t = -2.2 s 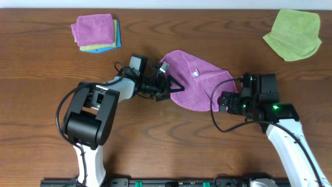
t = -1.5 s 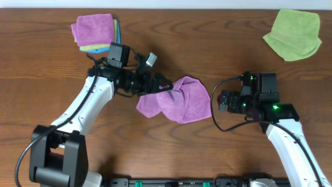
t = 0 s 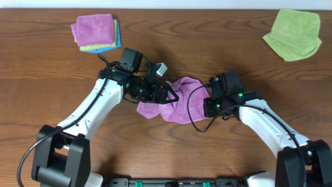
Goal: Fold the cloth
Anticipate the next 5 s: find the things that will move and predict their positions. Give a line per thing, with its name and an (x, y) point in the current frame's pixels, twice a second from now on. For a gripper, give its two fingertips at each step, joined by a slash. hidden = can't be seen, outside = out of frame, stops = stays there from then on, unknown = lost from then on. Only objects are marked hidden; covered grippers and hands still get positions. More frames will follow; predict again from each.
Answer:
purple cloth: (179, 101) (180, 103) (182, 109) (185, 114) (186, 114) (186, 114) (186, 114) (186, 113) (185, 112) (186, 109) (187, 108)
robot's left gripper: (165, 98)/(179, 99) (164, 97)/(178, 98) (156, 94)/(173, 96) (153, 93)/(171, 95) (148, 90)/(168, 93) (129, 87)/(150, 87) stops
robot's right gripper: (205, 108)/(205, 108) (206, 115)/(206, 115) (214, 135)/(214, 135) (218, 142)/(218, 142) (198, 109)/(208, 108) (187, 105)/(202, 93) (180, 110)/(192, 93) (178, 106)/(188, 89) (185, 99)/(195, 85) (188, 90)/(197, 77) (200, 84)/(210, 72)

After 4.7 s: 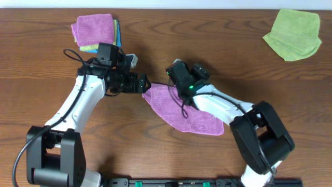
purple cloth: (186, 109) (187, 108) (193, 97) (202, 88) (204, 86) (205, 86) stops
robot's left gripper: (131, 86)/(151, 86) (132, 85)/(151, 85) (137, 84)/(156, 85) (155, 82)/(174, 88) (181, 84)/(181, 84) (191, 89)/(191, 89) (196, 96)/(196, 96) (192, 99)/(192, 99) (192, 98)/(192, 98) (186, 105)/(186, 105) (190, 103)/(190, 103)
robot's right gripper: (194, 79)/(205, 67) (198, 87)/(205, 77) (201, 72)/(201, 72) (222, 61)/(222, 61) (222, 61)/(222, 61) (223, 60)/(223, 60) (225, 59)/(225, 59) (225, 59)/(225, 59) (225, 59)/(225, 59) (225, 58)/(225, 58) (230, 57)/(230, 57)

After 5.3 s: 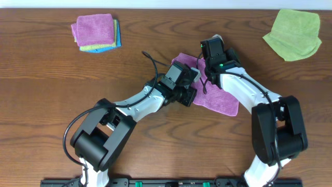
purple cloth: (207, 84) (207, 84) (207, 84) (207, 85) (212, 87) (217, 89) (220, 88) (223, 88) stops
robot's left gripper: (196, 95)/(196, 95) (198, 88)/(198, 88) (193, 95)/(194, 96) (188, 102)/(189, 102) (190, 111)/(191, 112) (198, 117)/(198, 117) (199, 109)/(200, 110) (188, 84)/(188, 84) (181, 73)/(181, 73) (179, 71)/(179, 71) (188, 76)/(188, 76)
robot's right gripper: (230, 57)/(230, 57) (230, 57)/(230, 57) (230, 58)/(230, 58) (231, 57)/(231, 57) (244, 61)/(244, 61) (256, 61)/(256, 61) (255, 64)/(269, 57) (258, 64)/(276, 57) (265, 86)/(290, 86) (248, 87)/(269, 93) (260, 88)/(276, 97)

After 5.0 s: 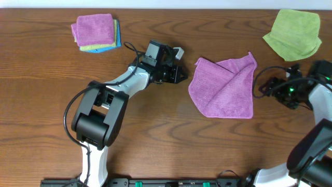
purple cloth: (224, 87) (224, 87) (224, 87) (224, 87) (224, 87) (225, 87) (225, 87) (225, 87) (225, 87) (224, 87) (221, 78)
robot's left gripper: (188, 76)/(188, 76) (190, 80)/(191, 80) (193, 78)/(193, 78) (192, 80)/(198, 78) (195, 81)/(201, 80) (199, 81)/(202, 80) (201, 79)/(203, 79) (202, 80)/(203, 79) (202, 80)/(203, 79) (203, 79)/(203, 79) (199, 60)/(200, 60)
robot's right gripper: (260, 88)/(276, 97) (254, 87)/(267, 95) (255, 91)/(269, 100) (255, 94)/(271, 103) (253, 98)/(269, 106) (248, 95)/(262, 103) (234, 93)/(247, 101) (237, 93)/(250, 101) (241, 89)/(256, 96) (237, 94)/(239, 95) (241, 77)/(241, 77)

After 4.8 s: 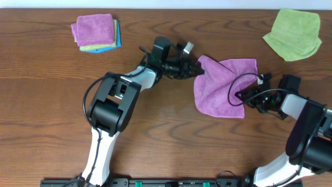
purple cloth: (224, 86) (218, 66) (210, 62) (202, 63) (198, 70) (197, 70) (195, 71) stops
robot's left gripper: (204, 71)/(204, 71) (194, 49)/(194, 49) (179, 30)/(179, 30) (180, 36)/(181, 35) (180, 42)/(182, 35) (180, 42)/(182, 35) (155, 60)/(164, 50) (150, 65)/(164, 62) (155, 55)/(170, 57) (162, 52)/(177, 56) (162, 63)/(177, 64)
robot's right gripper: (236, 93)/(236, 93) (237, 60)/(237, 60) (230, 46)/(230, 46) (224, 51)/(229, 57) (221, 59)/(227, 69) (226, 61)/(226, 61) (222, 66)/(222, 66) (223, 61)/(223, 61) stops

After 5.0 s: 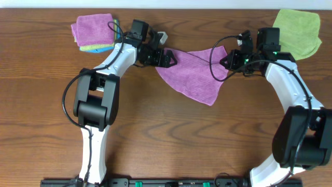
purple cloth: (194, 73) (201, 77) (203, 79) (204, 80) (206, 81) (208, 81) (210, 79) (212, 75) (213, 73) (214, 72) (215, 71)
robot's left gripper: (162, 63)/(177, 64) (170, 79)/(183, 73) (172, 93)/(186, 84) (172, 88)/(187, 81) (177, 91)/(192, 86) (180, 92)/(195, 88) (181, 93)/(196, 89) (192, 105)/(209, 103) (189, 104)/(206, 104) (180, 73)/(196, 75) (191, 51)/(194, 51)
robot's right gripper: (221, 62)/(221, 62) (221, 62)/(221, 62) (223, 62)/(223, 62) (217, 61)/(217, 61) (205, 51)/(205, 51) (207, 58)/(207, 58) (207, 57)/(207, 57) (209, 44)/(209, 44) (228, 45)/(228, 45) (228, 46)/(228, 46) (227, 49)/(227, 49)

